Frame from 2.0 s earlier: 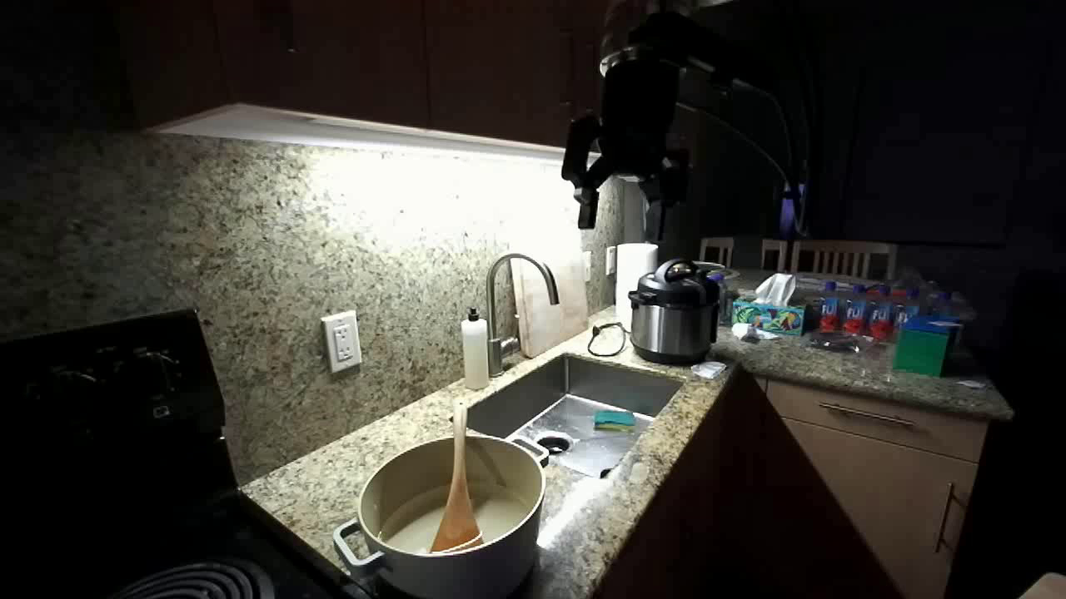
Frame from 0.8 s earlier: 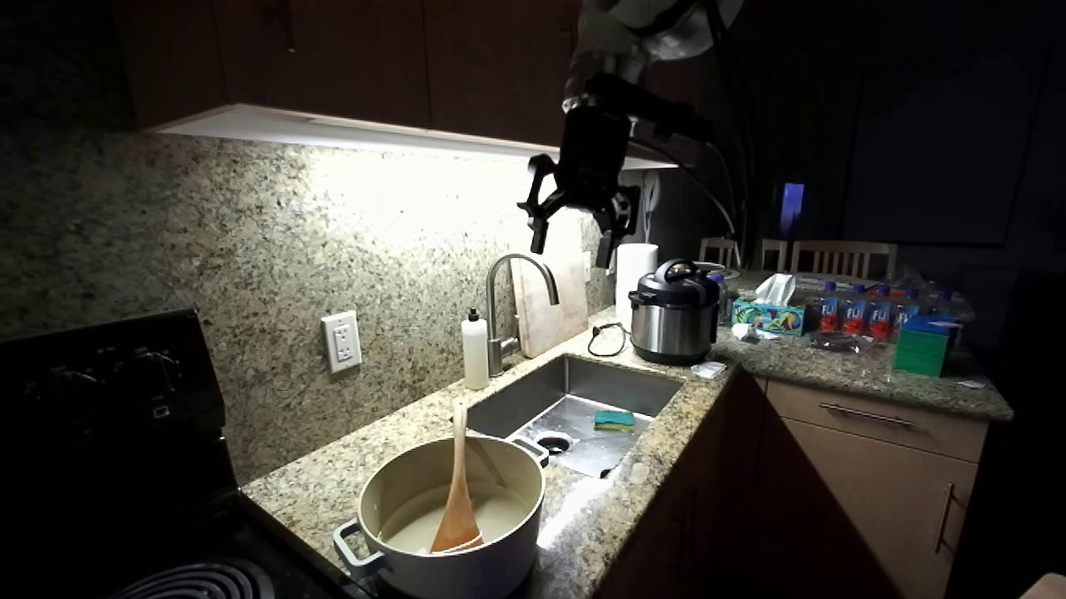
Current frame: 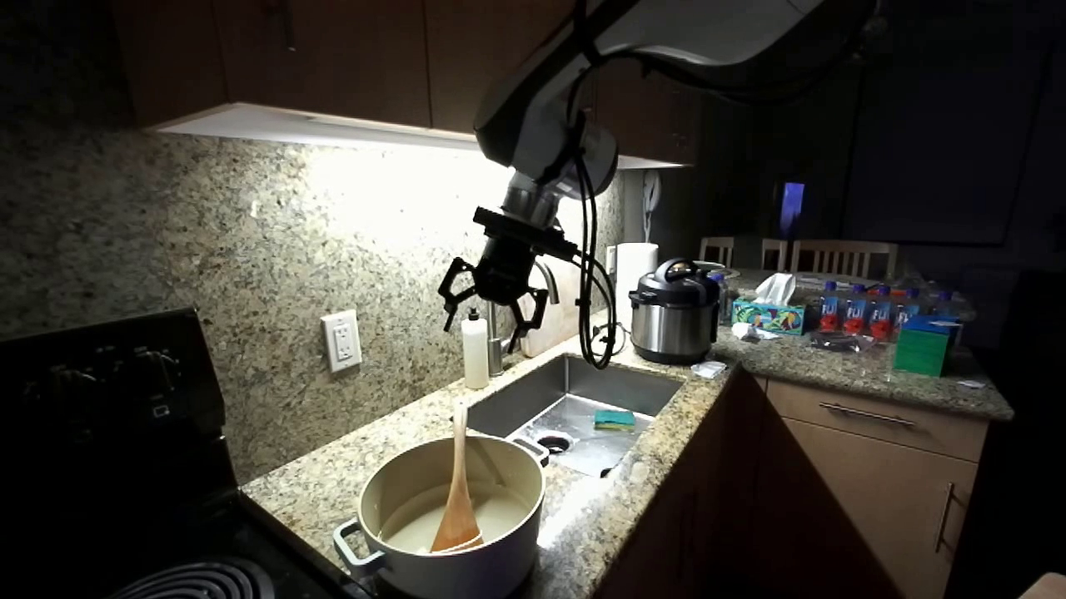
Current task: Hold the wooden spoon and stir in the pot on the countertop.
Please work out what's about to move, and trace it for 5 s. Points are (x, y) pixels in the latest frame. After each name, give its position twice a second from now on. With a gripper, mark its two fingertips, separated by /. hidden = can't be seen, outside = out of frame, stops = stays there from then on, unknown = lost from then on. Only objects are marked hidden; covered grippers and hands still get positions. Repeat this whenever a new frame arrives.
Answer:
gripper: (507, 353)/(451, 334) (514, 356)/(455, 341) (539, 386)/(480, 384) (521, 408)/(464, 405) (477, 425)/(425, 411) (464, 421)/(414, 406) (485, 416)/(435, 409) (498, 415)/(446, 414) (484, 423)/(439, 422) (471, 427)/(450, 426) (471, 428)/(456, 428)

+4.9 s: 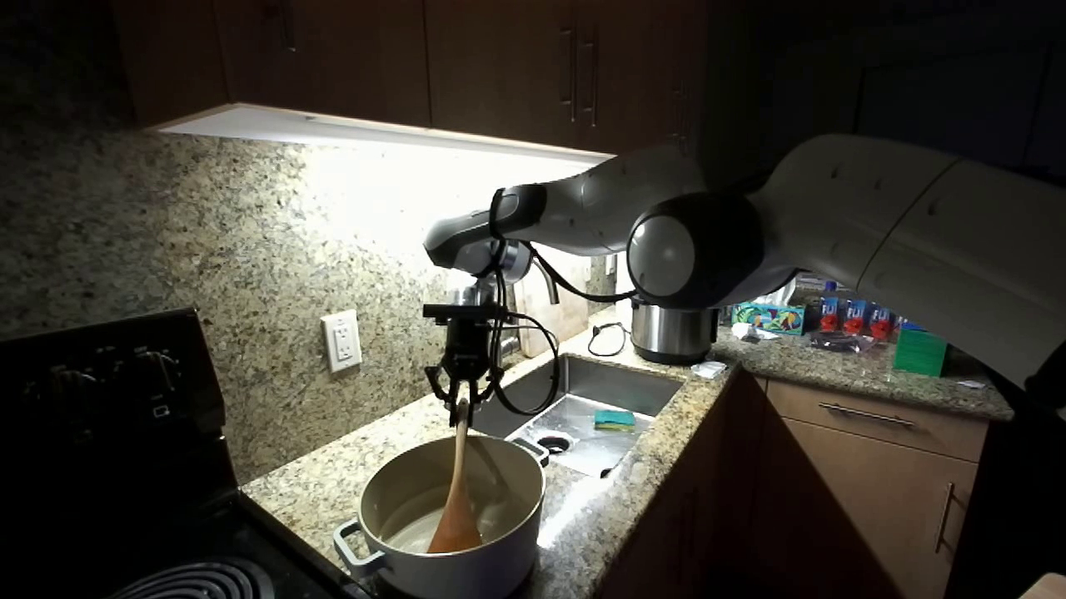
wooden spoon: (456, 494) (458, 494) (460, 494) (459, 494) (457, 494) (446, 494) (418, 491) (385, 479) (362, 470) (364, 466) (366, 461)
cream two-handled pot: (450, 516) (450, 516) (450, 516) (450, 516) (450, 516) (448, 516) (436, 513) (403, 503) (378, 496) stops
gripper: (471, 428)/(456, 428) (483, 425)/(447, 425) (490, 423)/(439, 423) (479, 427)/(451, 427) (475, 428)/(461, 428) (466, 425)/(451, 425) (442, 418)/(428, 417) (414, 401)/(401, 398) (408, 392)/(397, 387) (412, 376)/(402, 371) (423, 372)/(413, 367)

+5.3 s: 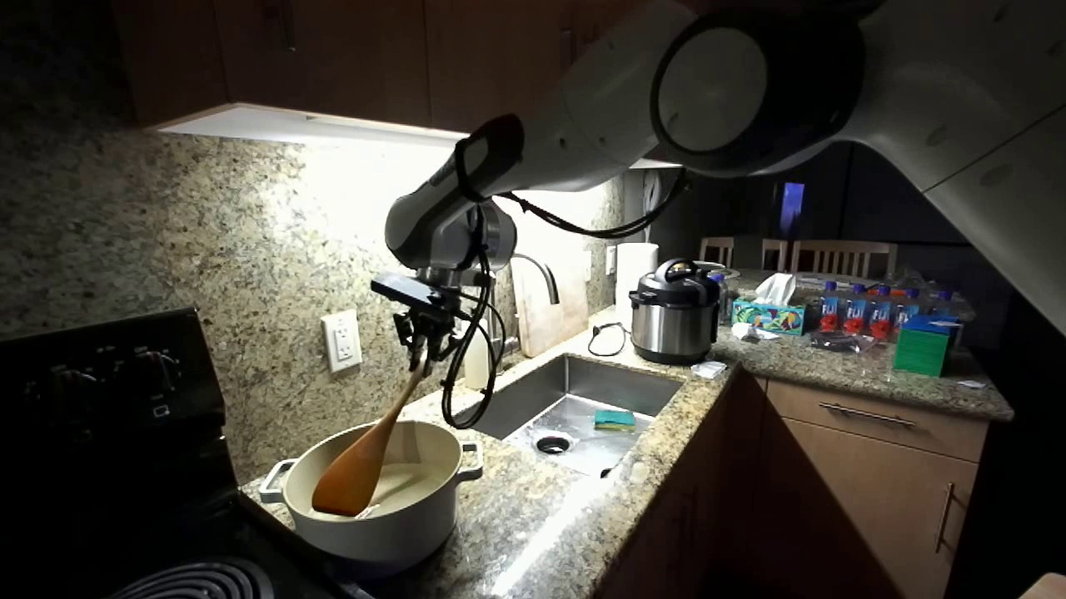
wooden spoon: (366, 459) (387, 469) (415, 467) (415, 466) (404, 467) (387, 464) stops
gripper: (427, 376)/(416, 371) (444, 399)/(433, 394) (469, 401)/(457, 395) (465, 395)/(451, 390) (455, 394)/(442, 389) (441, 388)/(428, 383) (439, 372)/(427, 367) (450, 378)/(439, 373) (450, 384)/(438, 379) (441, 392)/(429, 386) (443, 376)/(431, 371)

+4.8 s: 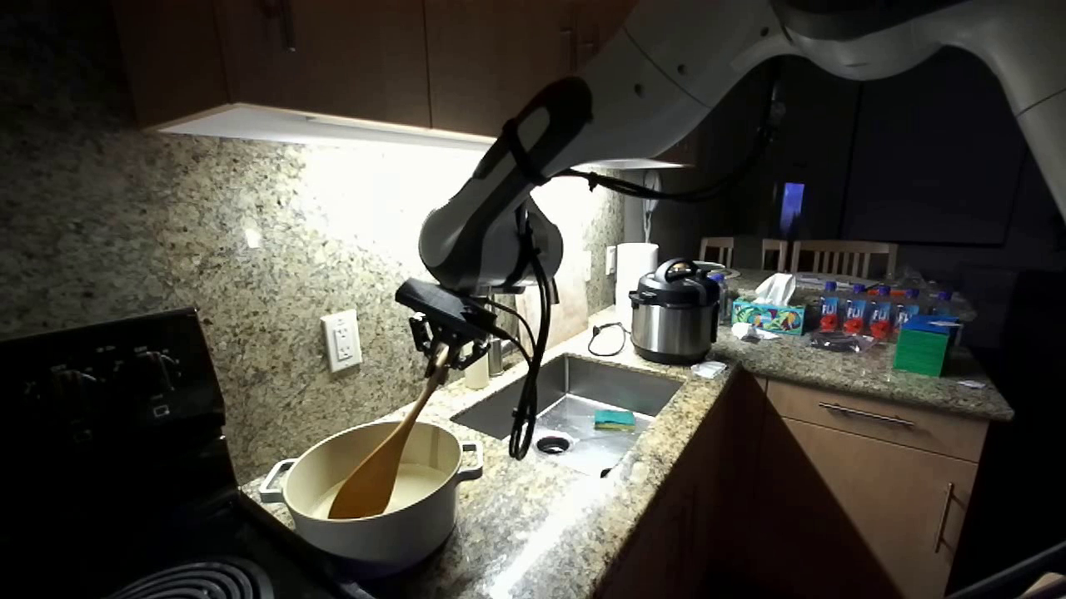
wooden spoon: (381, 463) (389, 454) (396, 446) (392, 453) (388, 460) (381, 460) (381, 449) (393, 443) (398, 450) (393, 463) (386, 458)
gripper: (442, 383)/(431, 377) (443, 372)/(431, 367) (454, 368)/(443, 363) (460, 376)/(449, 371) (449, 385)/(437, 380) (438, 375)/(426, 371) (436, 366)/(424, 361) (449, 361)/(438, 357) (459, 371)/(448, 367) (446, 384)/(434, 380) (435, 374)/(423, 371)

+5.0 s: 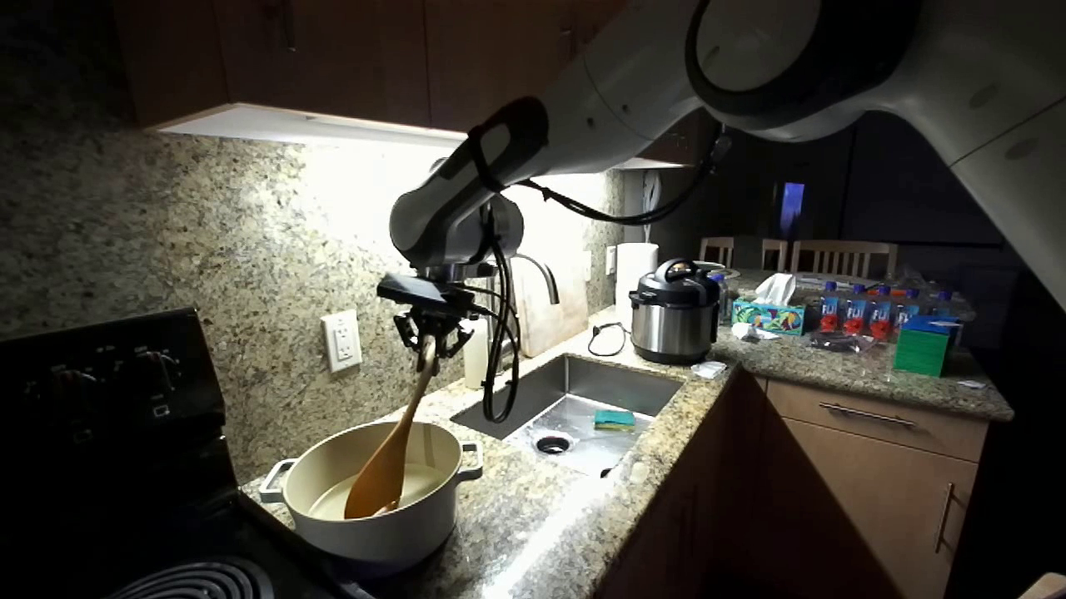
gripper: (435, 374)/(423, 371) (435, 359)/(423, 356) (443, 355)/(432, 353) (438, 380)/(426, 377) (425, 385)/(412, 383) (411, 377)/(399, 375) (411, 370)/(398, 368) (421, 367)/(409, 365) (417, 389)/(404, 388) (411, 383)/(397, 384) (412, 379)/(398, 379)

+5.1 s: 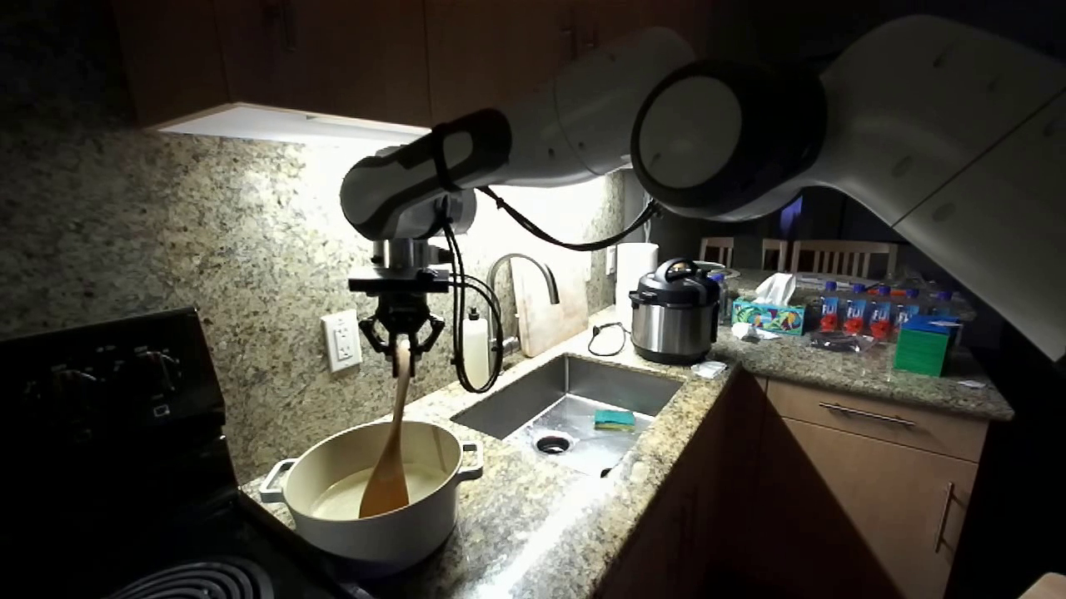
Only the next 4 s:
gripper: (413, 376)/(400, 376) (418, 358)/(405, 357) (412, 390)/(399, 388) (411, 413)/(397, 412) (427, 395)/(413, 393) (465, 415)/(425, 410) (546, 438)/(487, 430) (617, 451)/(558, 466) (640, 418)/(592, 450)

